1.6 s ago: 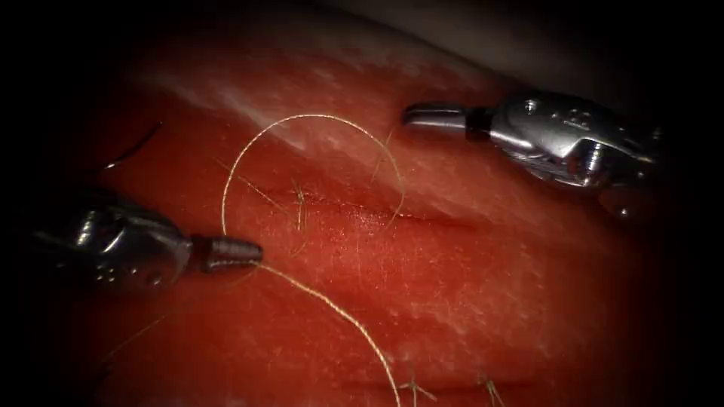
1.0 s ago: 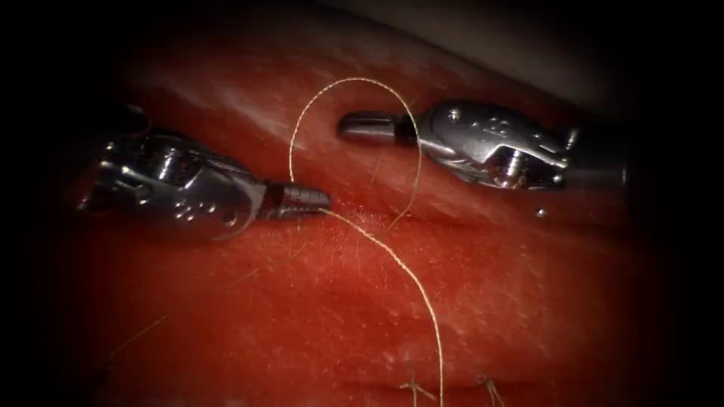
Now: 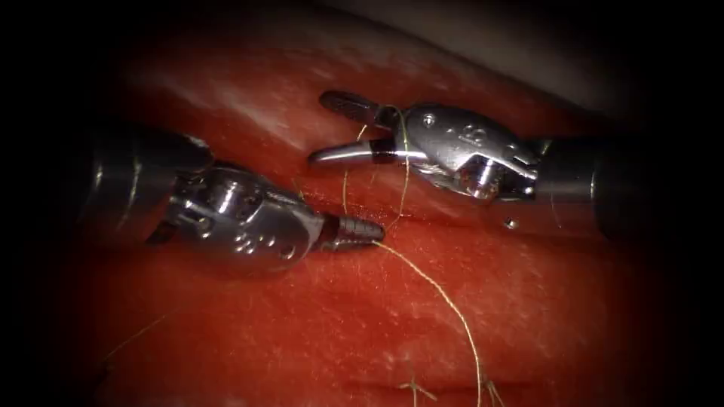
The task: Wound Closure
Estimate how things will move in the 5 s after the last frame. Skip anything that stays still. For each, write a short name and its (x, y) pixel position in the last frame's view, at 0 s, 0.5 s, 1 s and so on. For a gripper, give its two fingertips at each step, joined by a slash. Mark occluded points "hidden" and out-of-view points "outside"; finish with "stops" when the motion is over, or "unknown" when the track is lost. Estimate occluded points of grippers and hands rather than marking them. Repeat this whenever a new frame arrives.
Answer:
yellow suture thread: (382, 242) (362, 228) (343, 218) (332, 223) (331, 227) (332, 232) (332, 236) (341, 233) (361, 232) (379, 222) (391, 207)
left gripper: (385, 231)/(381, 241) (351, 198)/(347, 209) (322, 166)/(317, 178) (308, 135)/(301, 144) (310, 138)/(302, 146) (315, 149)/(307, 157) (320, 159)/(312, 168) (339, 187)/(331, 196) (367, 208)/(360, 218) (384, 195)/(378, 206) (392, 174)/(387, 185)
right gripper: (321, 98)/(309, 159) (314, 128)/(303, 186) (305, 155)/(296, 212) (292, 175)/(284, 235) (294, 178)/(288, 233) (299, 177)/(296, 225) (304, 177)/(304, 218) (333, 150)/(329, 186) (371, 144)/(358, 178) (396, 140)/(372, 171) (410, 124)/(378, 149)

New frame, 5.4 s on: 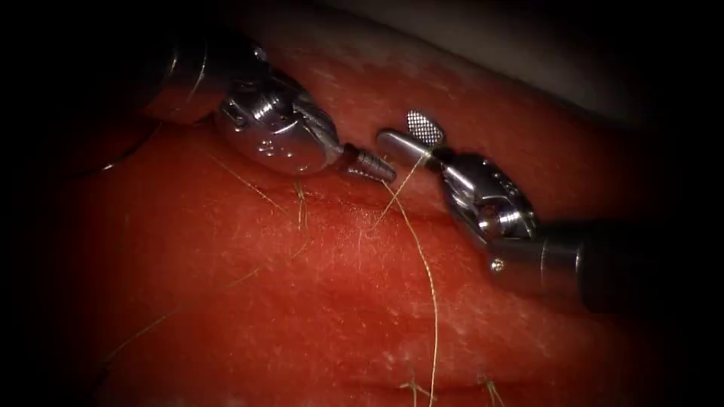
curved metal suture needle: (128, 155) (128, 155) (128, 157) (129, 166) (124, 176) (119, 185) (119, 200) (120, 203) (120, 203) (120, 203) hidden
yellow suture thread: (394, 203) (377, 202) (337, 194) (339, 181) (343, 184) (347, 187) (358, 196) (407, 175) (421, 158) (424, 144) (420, 215)
left gripper: (396, 172)/(390, 182) (376, 151)/(371, 161) (342, 75)/(337, 85) outside outside outside outside outside outside (267, 107)/(267, 123) (309, 190)/(308, 206)
right gripper: (411, 113)/(378, 137) (379, 141)/(372, 148) (363, 159)/(357, 167) (355, 199)/(348, 208) (356, 216)/(348, 225) (356, 233)/(348, 242) (356, 250)/(349, 259) (366, 245)/(335, 289) (357, 206)/(326, 255) (341, 159)/(318, 205) (286, 146)/(279, 163)

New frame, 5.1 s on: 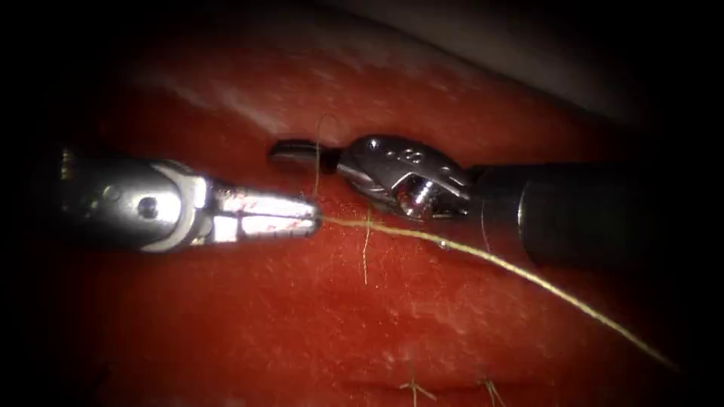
curved metal suture needle: hidden (120, 203) (120, 203) (120, 203) (120, 203) (120, 203) (120, 203) (120, 203) (119, 202) (156, 216) (275, 276)
yellow suture thread: (419, 234) (413, 219) (429, 180) (436, 157) (442, 153) (448, 154) (451, 156) (452, 158) (450, 170) (423, 249) (354, 327)
left gripper: (319, 210)/(318, 227) (310, 213)/(310, 227) (293, 179)/(293, 193) (290, 147)/(291, 159) (309, 133)/(309, 146) (317, 134)/(317, 148) (314, 138)/(314, 150) (311, 140)/(311, 153) (305, 158)/(305, 170) (290, 265)/(290, 279) (299, 379)/(299, 392)
right gripper: (273, 145)/(269, 155) (264, 112)/(259, 123) (280, 116)/(277, 129) (294, 145)/(292, 159) (312, 196)/(315, 208) (322, 226)/(340, 244) (324, 239)/(362, 270) (329, 253)/(373, 286) (340, 260)/(348, 266) (345, 238)/(352, 246) (351, 222)/(359, 231)

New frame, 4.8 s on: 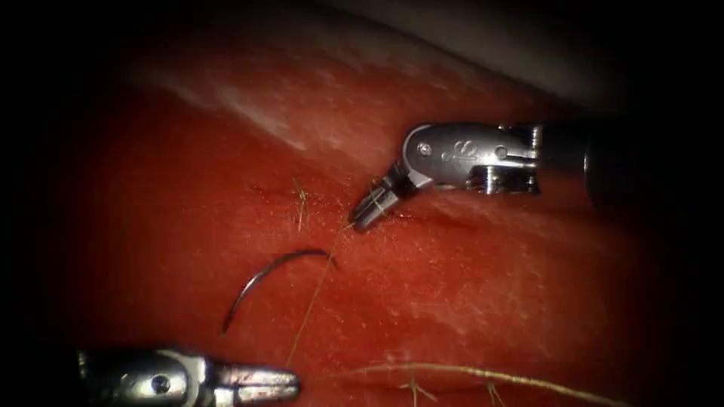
curved metal suture needle: (269, 269) (283, 287) (224, 295) (218, 295) (216, 296) (204, 303) stops
yellow suture thread: (368, 345) (334, 300) (334, 303) (335, 288) (339, 285) (328, 269) (368, 153) (402, 102) (436, 119) (469, 136) (503, 153)
left gripper: (299, 379)/(299, 392) outside outside outside outside outside (189, 104)/(185, 121) (376, 29)/(373, 46) (378, 41)/(376, 56) (380, 53)/(379, 66) (382, 64)/(382, 76)
right gripper: (350, 220)/(358, 230) (353, 225)/(361, 234) (360, 203)/(368, 213) (347, 180)/(354, 190) (363, 172)/(369, 183) (416, 99)/(422, 156) (356, 142)/(354, 154) (286, 165)/(284, 175) (299, 157)/(296, 168) (311, 148)/(307, 161) (324, 140)/(319, 154)

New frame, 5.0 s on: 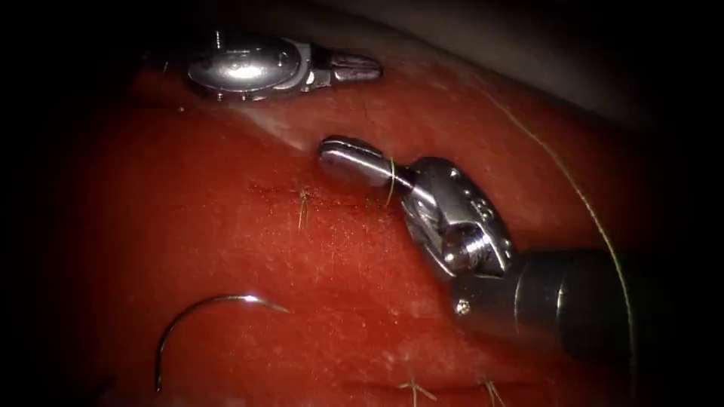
yellow suture thread: (503, 153) (494, 172) (485, 192) (475, 211) (481, 219) (481, 225) (486, 175) (452, 158) (424, 181) (414, 189) (402, 192)
left gripper: (382, 64)/(382, 76) (378, 113)/(378, 125) (374, 161)/(373, 174) (370, 209)/(369, 223) (371, 216)/(370, 229) (371, 223)/(370, 235) (319, 114)/(318, 127) (366, 0)/(364, 9) outside outside outside
right gripper: (324, 140)/(319, 154) (344, 145)/(329, 163) (364, 150)/(339, 172) (385, 155)/(350, 181) (405, 165)/(380, 184) (400, 172)/(396, 179) (381, 176)/(377, 184) (368, 209)/(363, 217) (364, 234)/(359, 242) (368, 244)/(362, 253) (371, 245)/(365, 253)

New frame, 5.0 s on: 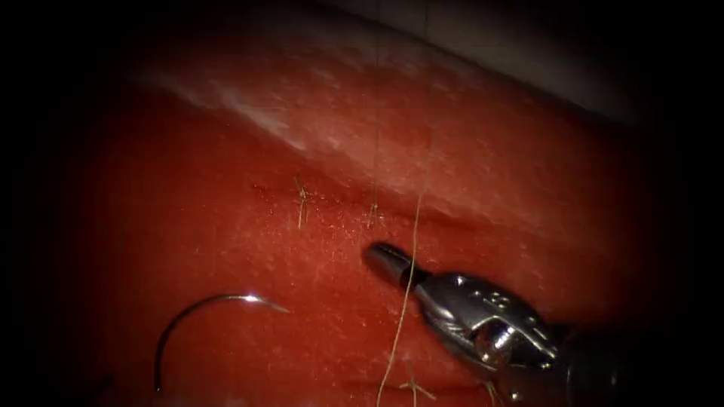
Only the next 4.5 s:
yellow suture thread: (402, 192) (427, 181) (452, 170) (455, 182) (458, 195) (468, 200) (481, 203) (481, 203) (490, 203) (479, 200)
right gripper: (371, 245)/(365, 253) (467, 215)/(442, 236) (562, 184)/(518, 218) (465, 167)/(421, 206) (368, 150)/(325, 195) (362, 148)/(320, 195) (378, 150)/(338, 198) (345, 140)/(306, 185) (342, 133)/(308, 173) (458, 139)/(425, 184)

